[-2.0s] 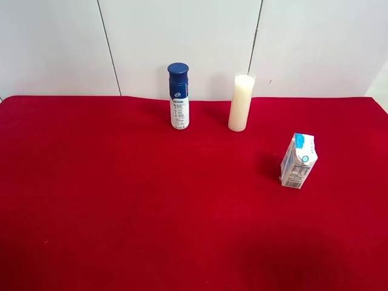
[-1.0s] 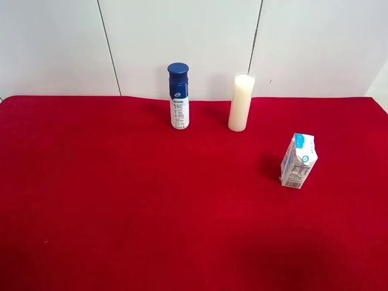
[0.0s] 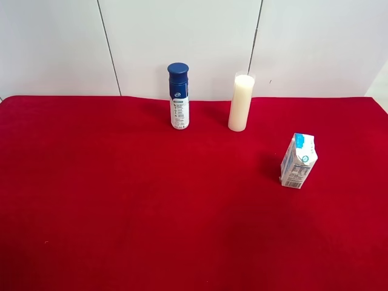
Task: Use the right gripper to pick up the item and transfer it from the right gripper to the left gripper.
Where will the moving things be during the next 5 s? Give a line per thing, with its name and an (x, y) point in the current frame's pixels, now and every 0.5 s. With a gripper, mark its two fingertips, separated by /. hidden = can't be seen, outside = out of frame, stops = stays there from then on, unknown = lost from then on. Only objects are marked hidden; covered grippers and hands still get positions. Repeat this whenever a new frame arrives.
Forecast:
white and blue milk carton: (299, 161) (299, 161) (299, 161) (299, 161) (299, 161) (297, 161) (300, 153) (308, 145) (292, 147) (260, 155) (227, 164)
right gripper: outside (345, 131)/(383, 135) (302, 142)/(364, 146) (284, 150)/(338, 154) (275, 158)/(319, 161) (286, 158)/(310, 158) (290, 149)/(313, 150) (299, 141)/(321, 139) (285, 143)/(303, 137) (256, 154)/(271, 143) (226, 166)/(237, 152)

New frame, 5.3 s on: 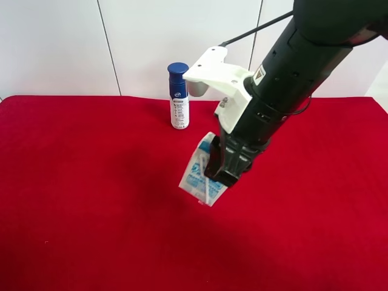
white and blue milk carton: (206, 169) (172, 176) (160, 174) (151, 171) (150, 165) (148, 158) (136, 141) (132, 136) (132, 135) stops
right gripper: (207, 173)/(216, 157) (174, 181)/(185, 159) (163, 181)/(175, 150) (154, 179)/(167, 142) (154, 173)/(166, 133) (153, 168)/(165, 123) (139, 152)/(155, 108) (133, 147)/(150, 103) (127, 145)/(149, 91) (193, 129)/(210, 71) (259, 113)/(271, 52)
left gripper: outside outside outside (76, 242)/(67, 187) (101, 227)/(90, 168) (124, 213)/(112, 149) (125, 210)/(112, 145) (127, 195)/(112, 143) (128, 188)/(112, 141) (128, 186)/(113, 140) (129, 183)/(114, 139)

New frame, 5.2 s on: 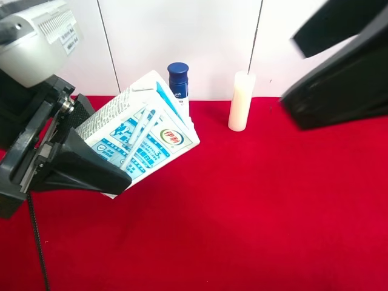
white and blue milk carton: (135, 133) (135, 133) (135, 132) (135, 131) (136, 130) (136, 130) (140, 132) (149, 135) (158, 138) (116, 124) (103, 125)
left gripper: (129, 182)/(114, 138) (129, 182)/(114, 137) (130, 181)/(114, 136) (130, 180)/(115, 136) (130, 179)/(115, 135) (130, 179)/(115, 135) (134, 179)/(120, 137) (145, 176)/(131, 141) (155, 174)/(142, 145) (114, 153)/(107, 132) (105, 147)/(96, 131)

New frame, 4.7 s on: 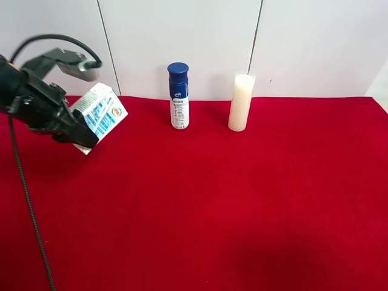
white and blue milk carton: (97, 118) (116, 138) (132, 152) (136, 159) (136, 166) stops
left gripper: (96, 143)/(91, 126) (117, 159)/(108, 144) (133, 171)/(123, 158) (140, 173)/(124, 155) (134, 162)/(113, 140) (87, 149)/(63, 121) outside outside outside outside outside

